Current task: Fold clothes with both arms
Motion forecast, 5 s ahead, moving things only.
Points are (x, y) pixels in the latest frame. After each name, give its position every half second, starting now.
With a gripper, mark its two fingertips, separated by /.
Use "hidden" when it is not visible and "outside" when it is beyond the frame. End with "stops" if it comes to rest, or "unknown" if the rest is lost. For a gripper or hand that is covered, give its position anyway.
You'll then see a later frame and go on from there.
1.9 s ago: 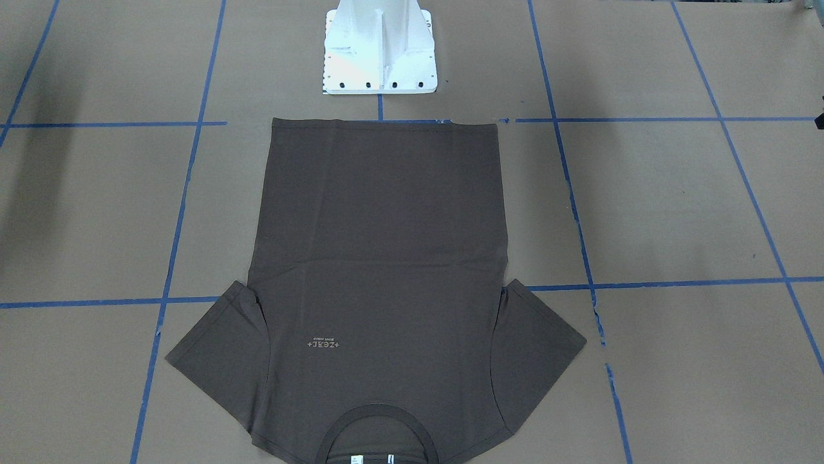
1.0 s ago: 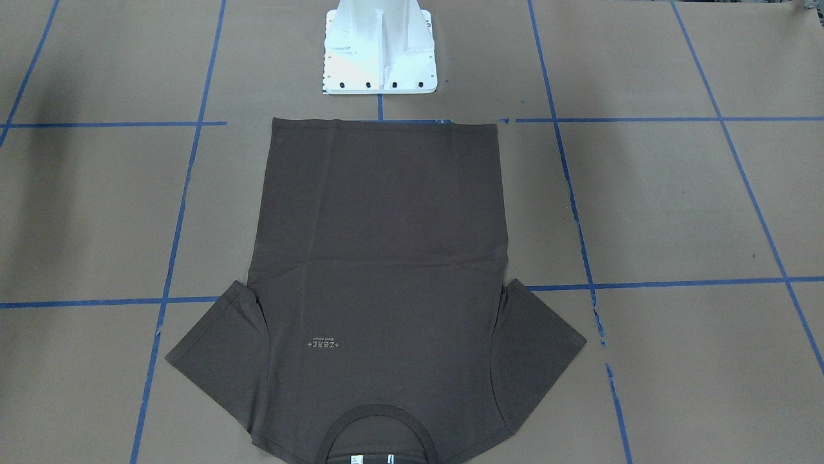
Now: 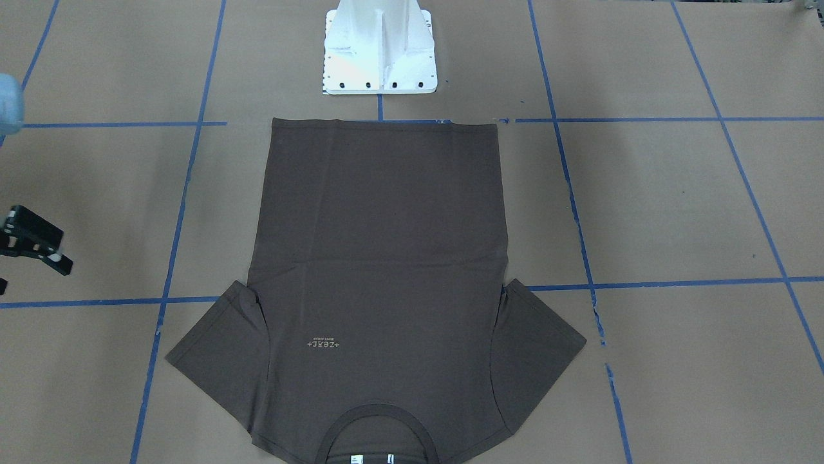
robot's right gripper: (63, 268)/(3, 287) (173, 336)/(122, 346) (195, 359)/(149, 365) (200, 360)/(158, 364) (202, 359)/(161, 363) (201, 359)/(163, 363) (193, 363)/(189, 363) (225, 349)/(224, 349) (296, 334)/(295, 334) (300, 353)/(299, 353) (305, 362)/(288, 359)

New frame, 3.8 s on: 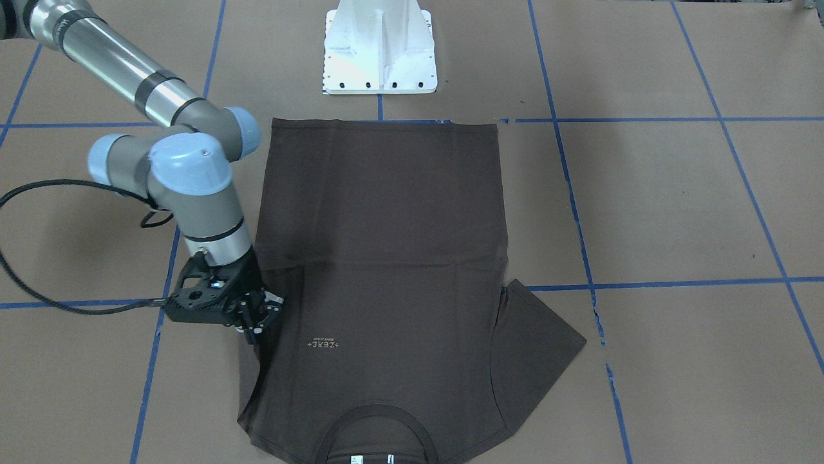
robot's left gripper: outside outside outside outside (820, 199)/(758, 170) (698, 260)/(646, 247) (647, 311)/(614, 310) (599, 344)/(580, 346) (591, 356)/(571, 358) (590, 355)/(569, 355) (591, 350)/(570, 350)
robot's right gripper: (278, 334)/(277, 334) (306, 346)/(305, 346) (298, 359)/(293, 358) (316, 364)/(274, 359) (263, 338)/(201, 344) (150, 292)/(83, 305) (97, 277)/(32, 292) stops

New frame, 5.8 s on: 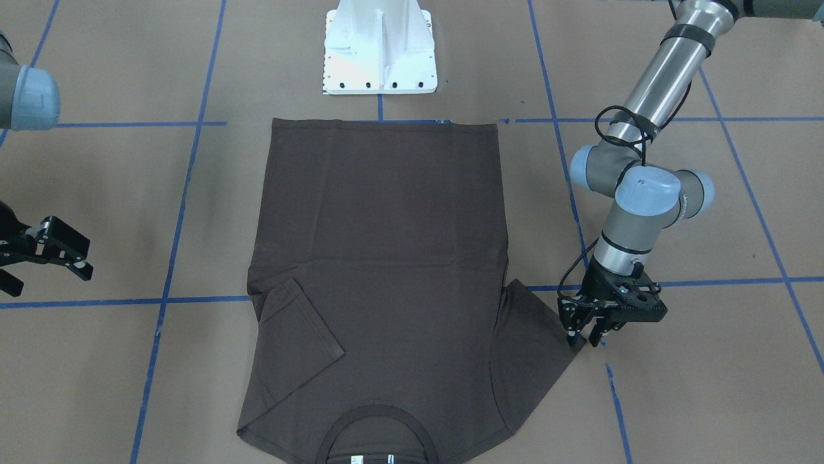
robot's left gripper: (590, 345)/(569, 344) (591, 342)/(570, 342) (587, 342)/(568, 341) (586, 341)/(567, 341) (576, 343)/(575, 343) (555, 334)/(554, 334) (485, 318)/(484, 318) (462, 331)/(462, 331) (471, 325)/(444, 325) (501, 265)/(452, 255) (499, 207)/(455, 195)
robot's right gripper: (89, 276)/(25, 291) (89, 276)/(25, 290) (89, 276)/(25, 290) (88, 276)/(24, 290) (88, 276)/(24, 290) (88, 275)/(24, 290) (88, 276)/(24, 290) (88, 276)/(24, 290) (100, 275)/(37, 289) (173, 239)/(116, 249) (267, 170)/(218, 176)

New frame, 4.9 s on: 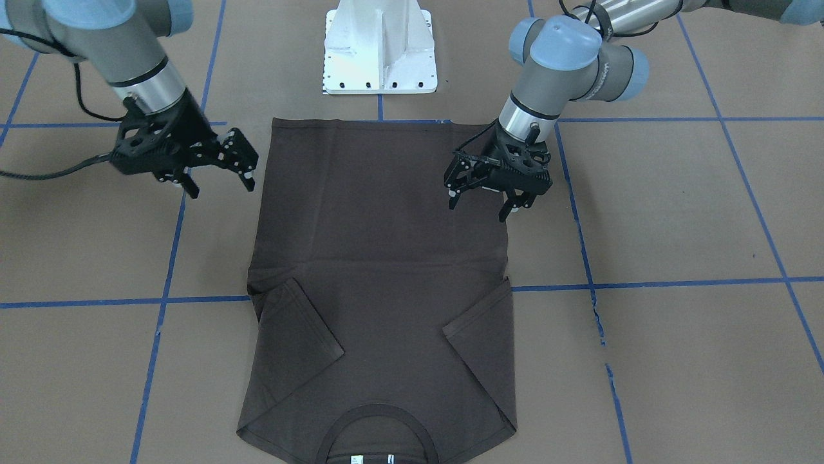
robot's left gripper: (498, 218)/(453, 206) (500, 174)/(460, 164) (494, 149)/(473, 147) (502, 141)/(481, 139) (502, 137)/(482, 136) (501, 135)/(481, 134) (500, 134)/(480, 133) (499, 132)/(479, 131) (498, 131)/(478, 129) (494, 130)/(481, 129) (486, 128)/(485, 128)
robot's right gripper: (255, 184)/(204, 191) (272, 124)/(228, 127) (269, 106)/(227, 108) stops

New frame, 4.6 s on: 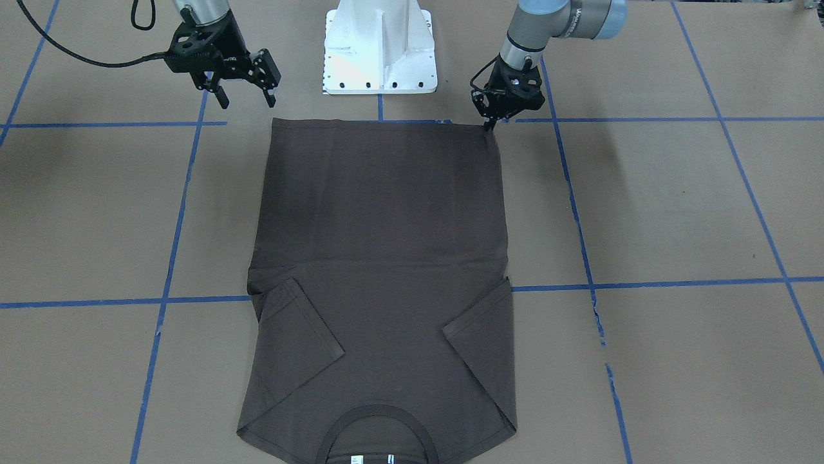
robot's left gripper: (490, 130)/(485, 130) (485, 126)/(484, 126) (481, 123)/(480, 123) (479, 121)/(478, 121) stops
robot's right gripper: (272, 106)/(229, 107) (279, 104)/(240, 105) (300, 115)/(264, 114) (304, 118)/(268, 117) (299, 125)/(267, 123) (296, 130)/(268, 127) (294, 129)/(272, 128) (286, 129)/(281, 129) (284, 129)/(271, 128) stops

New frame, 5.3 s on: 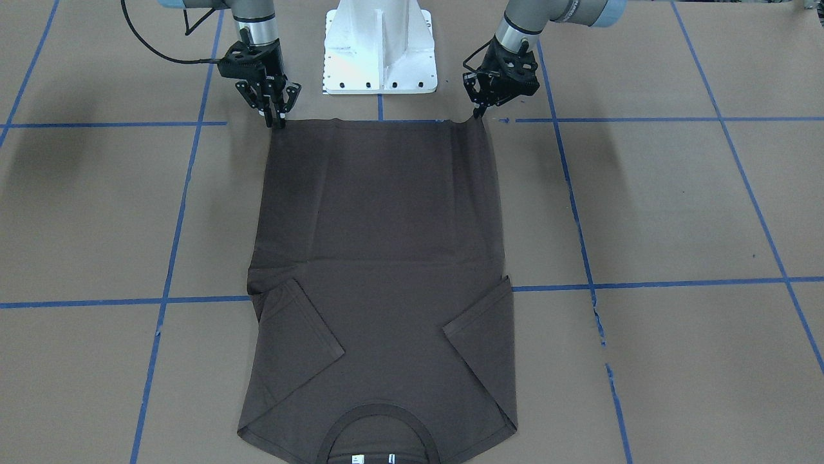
dark brown T-shirt: (380, 294) (379, 289) (378, 264) (378, 203) (379, 187) (382, 223) (385, 249) stops
robot's left gripper: (477, 117)/(476, 117) (476, 116)/(475, 116) (472, 75)/(471, 75) outside (486, 41)/(485, 41) (504, 125)/(503, 125) (506, 219)/(505, 218) (512, 265)/(511, 265) (514, 274)/(513, 274) (523, 272)/(501, 271) (539, 245)/(493, 239)
robot's right gripper: (282, 127)/(272, 126) (278, 125)/(277, 125) (263, 84)/(262, 84) (240, 17)/(238, 17) (242, 48)/(241, 48) (242, 132)/(241, 132) (251, 220)/(250, 219) (259, 275)/(257, 274) (255, 281)/(254, 281) (259, 286)/(241, 282) (271, 269)/(222, 266)

